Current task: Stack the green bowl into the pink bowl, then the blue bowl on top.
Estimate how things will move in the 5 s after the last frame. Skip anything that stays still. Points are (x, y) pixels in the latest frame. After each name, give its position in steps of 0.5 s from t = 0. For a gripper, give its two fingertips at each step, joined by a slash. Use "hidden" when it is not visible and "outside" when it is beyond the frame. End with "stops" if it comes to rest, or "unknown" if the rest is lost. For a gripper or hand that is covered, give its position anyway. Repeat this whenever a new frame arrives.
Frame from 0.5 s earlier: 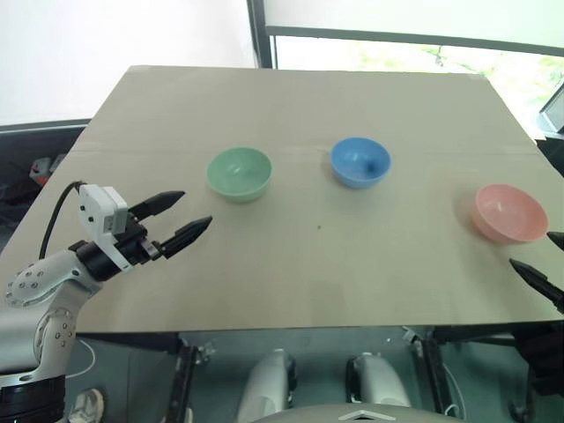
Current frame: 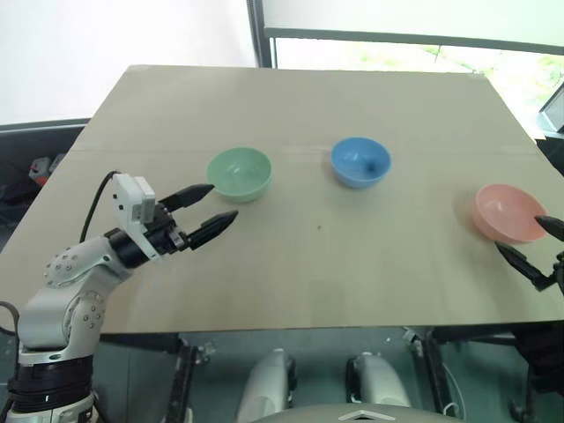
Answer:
pink bowl: (510, 214) (499, 207) (489, 199) (380, 220) (356, 224) (354, 227) stops
green bowl: (239, 174) (239, 174) (239, 174) (239, 174) (241, 171) (233, 163) (321, 166) (349, 212) (350, 216) (348, 219) (351, 220)
blue bowl: (360, 162) (360, 162) (360, 162) (360, 162) (360, 162) (360, 162) (360, 162) (360, 162) (360, 161) (361, 168) (361, 191)
left gripper: (214, 186)/(238, 211) (227, 190)/(248, 220) (240, 195)/(258, 229) (230, 189)/(254, 218) (229, 170)/(255, 196) (244, 177)/(259, 188) (323, 194)/(333, 204) (325, 189)/(334, 215) (261, 171)/(286, 203) (241, 180)/(274, 211) (248, 171)/(279, 199)
right gripper: (534, 217)/(494, 241) (501, 213)/(473, 229) (468, 210)/(452, 217) (366, 230)/(357, 246) (356, 213)/(342, 239) (373, 205)/(356, 232) (407, 200)/(386, 225) (417, 191)/(397, 216) (391, 171)/(382, 192) (364, 182)/(365, 195) (363, 195)/(361, 212)

